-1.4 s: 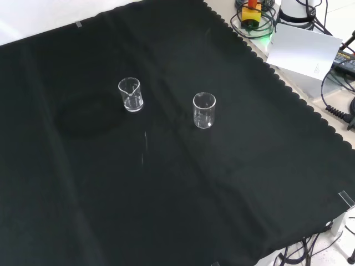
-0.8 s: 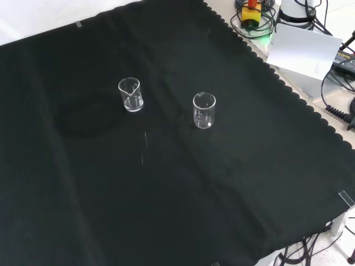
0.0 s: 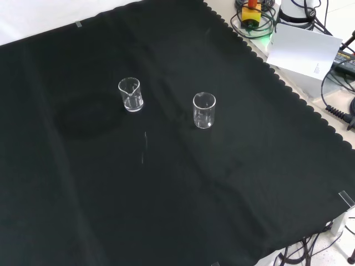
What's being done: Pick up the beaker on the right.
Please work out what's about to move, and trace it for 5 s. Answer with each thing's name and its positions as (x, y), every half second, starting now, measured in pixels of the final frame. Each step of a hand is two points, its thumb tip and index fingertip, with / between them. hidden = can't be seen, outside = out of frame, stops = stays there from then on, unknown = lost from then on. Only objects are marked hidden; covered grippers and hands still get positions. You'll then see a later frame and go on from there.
white and black robot hand: outside outside (156, 34)/(114, 25) (155, 38)/(113, 31) (153, 52)/(112, 48) (151, 66)/(111, 65) (149, 73)/(110, 73) (147, 80)/(108, 81) (146, 86)/(109, 88) (149, 91)/(113, 94) (148, 94)/(113, 98)

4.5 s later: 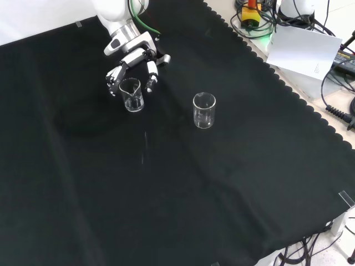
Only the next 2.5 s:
clear glass beaker with liquid: (131, 95) (133, 95) (132, 95) (131, 95) (135, 94) (133, 81)
white and black robot hand: (149, 91)/(113, 94) (148, 94)/(113, 98) (146, 96)/(112, 100) (144, 98)/(115, 103) (149, 98)/(122, 100) (149, 86)/(119, 86)

